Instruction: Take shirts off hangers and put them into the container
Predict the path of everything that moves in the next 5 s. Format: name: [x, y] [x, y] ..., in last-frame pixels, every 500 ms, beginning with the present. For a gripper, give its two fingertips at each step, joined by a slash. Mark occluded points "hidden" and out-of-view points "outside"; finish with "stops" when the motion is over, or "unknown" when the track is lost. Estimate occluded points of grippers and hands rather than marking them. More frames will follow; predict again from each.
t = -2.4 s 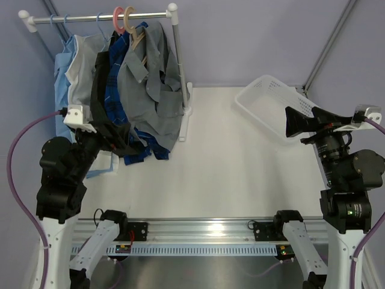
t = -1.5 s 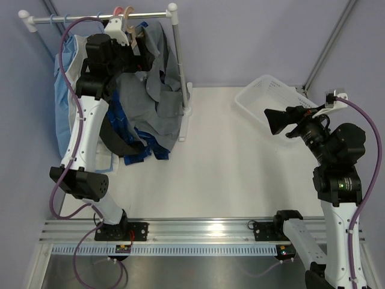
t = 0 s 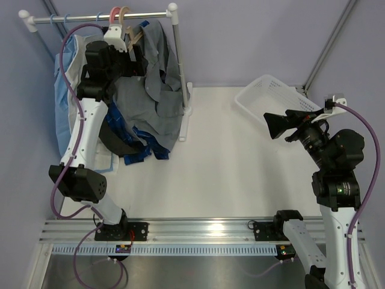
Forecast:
beige hanger: [134, 45] [151, 47] [153, 48] [151, 48] [150, 47] [147, 48] stops
robot's left gripper: [127, 60]/[147, 62] [148, 63]/[158, 64] [146, 61]/[155, 62] [122, 47]/[122, 47] [138, 60]/[147, 61] [130, 65]/[149, 68] [122, 60]/[143, 63] [129, 73]/[146, 75] [143, 76]/[153, 76] [147, 70]/[148, 70] [143, 70]/[145, 70]

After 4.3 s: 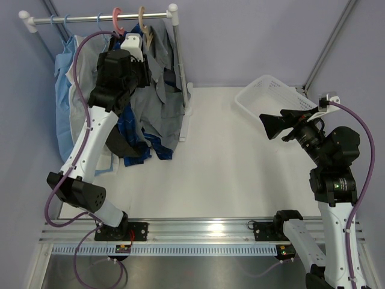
grey shirt: [157, 89] [157, 89] [155, 89] [153, 96] [151, 111] [178, 127] [192, 141] [191, 153] [191, 154] [191, 160] [191, 160]
beige hanger: [148, 47] [148, 46] [143, 46] [142, 57] [146, 78] [178, 88] [194, 101] [193, 115] [193, 116] [194, 125] [198, 122]
robot's left gripper: [144, 72]/[150, 73] [146, 70]/[147, 70] [138, 64]/[139, 64] [127, 97]/[128, 97] [128, 118]/[129, 118] [136, 89]/[137, 90] [175, 133]/[176, 134] [173, 132]/[174, 133] [174, 133]/[175, 133] [169, 141]/[170, 142] [176, 137]/[177, 138]
robot's right gripper: [261, 114]/[281, 110] [262, 114]/[281, 110] [262, 114]/[281, 110] [261, 114]/[280, 110] [257, 115]/[276, 110] [255, 115]/[274, 110] [231, 119]/[249, 112] [207, 125]/[222, 120] [203, 116]/[213, 113] [218, 109]/[218, 109] [216, 108]/[224, 104]

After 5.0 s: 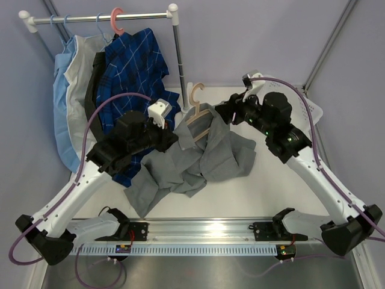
grey shirt: [191, 160] [192, 160] [193, 159] [194, 158] [194, 158] [195, 154] [196, 150] [198, 148] stops
beige hanger: [198, 122] [204, 120] [206, 119] [206, 117] [207, 118] [214, 115] [219, 112] [221, 112] [223, 112] stops
robot's left gripper: [177, 137]/[178, 137] [182, 134]/[183, 135] [185, 134]/[186, 134] [186, 133]/[187, 133] [187, 133]/[188, 134] [182, 129]/[192, 135] [173, 105]/[193, 108] [194, 115]/[211, 116] [197, 117]/[208, 118] [181, 119]/[181, 119] [157, 109]/[157, 109]
robot's right gripper: [215, 107]/[225, 103] [200, 111]/[209, 106] [198, 108]/[207, 102] [202, 103]/[207, 100] [199, 105]/[206, 102] [204, 105]/[207, 103] [215, 96]/[219, 95] [218, 94]/[223, 93] [217, 95]/[222, 94] [225, 98]/[229, 98] [221, 104]/[226, 103]

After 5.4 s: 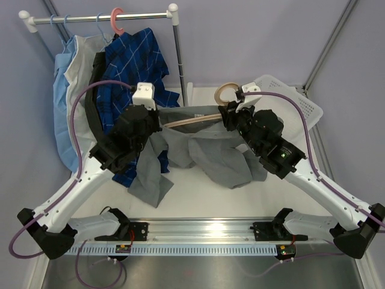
grey shirt: [196, 149] [199, 155] [203, 158] [205, 159] [203, 160] [202, 160] [202, 161] [201, 161] [201, 160] stops
beige hanger: [221, 119] [221, 120] [225, 114] [217, 116] [206, 121] [199, 124] [193, 128] [190, 129] [188, 128] [177, 122] [162, 115]
robot's left gripper: [155, 111]/[155, 111] [158, 127]/[158, 127] [147, 138]/[167, 139] [138, 124]/[161, 135] [170, 120]/[185, 133] [178, 137]/[178, 137] [167, 143]/[168, 144] [167, 147]/[167, 147] [169, 145]/[169, 145] [164, 148]/[164, 148] [148, 152]/[148, 152]
robot's right gripper: [221, 106]/[226, 104] [221, 104]/[226, 103] [227, 97]/[232, 96] [219, 99]/[224, 97] [201, 104]/[205, 102] [200, 104]/[203, 101] [193, 112]/[210, 102] [194, 119]/[210, 109] [196, 125]/[215, 114] [212, 115]/[212, 115] [239, 112]/[239, 112]

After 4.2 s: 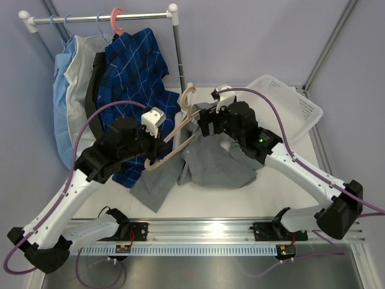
grey shirt: [201, 160] [201, 159] [202, 157] [202, 156] [202, 156] [202, 157] [202, 157] [202, 157] [201, 159] [204, 158] [216, 135]
beige hanger: [186, 127] [171, 119] [156, 112] [145, 97] [146, 62] [150, 49] [153, 53] [153, 55] [154, 55] stops
robot's left gripper: [168, 145]/[168, 146] [161, 149]/[161, 149] [142, 154]/[143, 154] [135, 119]/[136, 119] [143, 67]/[144, 67] [145, 67]/[146, 67] [151, 73]/[152, 73] [128, 75]/[152, 77] [109, 113]/[135, 116] [107, 128]/[132, 129] [106, 128]/[132, 129]
robot's right gripper: [199, 121]/[218, 112] [227, 109]/[227, 109] [239, 119]/[239, 119] [231, 133]/[231, 133] [230, 134]/[230, 134] [230, 135]/[230, 135] [230, 134]/[230, 134] [229, 136]/[230, 136] [204, 158]/[222, 155] [201, 157]/[220, 155] [221, 151]/[223, 151]

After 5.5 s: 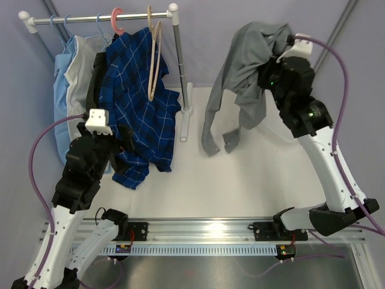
grey shirt: [246, 78] [277, 62] [287, 70] [285, 86] [279, 102] [275, 111] stops
robot's left gripper: [106, 128]/[132, 129] [107, 128]/[132, 129] [109, 129]/[134, 130] [111, 130]/[135, 131] [112, 131]/[136, 132] [112, 131]/[136, 132] [112, 127]/[137, 129] [105, 91]/[132, 91] [100, 60]/[123, 58] [105, 69]/[126, 67] [118, 72]/[127, 71]
robot's right gripper: [261, 67]/[262, 68] [312, 11]/[313, 12] outside/[333, 0] [308, 40]/[310, 40] [294, 85]/[296, 86] [276, 111]/[278, 112] [274, 99]/[288, 107] [277, 90]/[296, 99] [269, 103]/[287, 110] [266, 104]/[284, 109] [265, 104]/[282, 109]

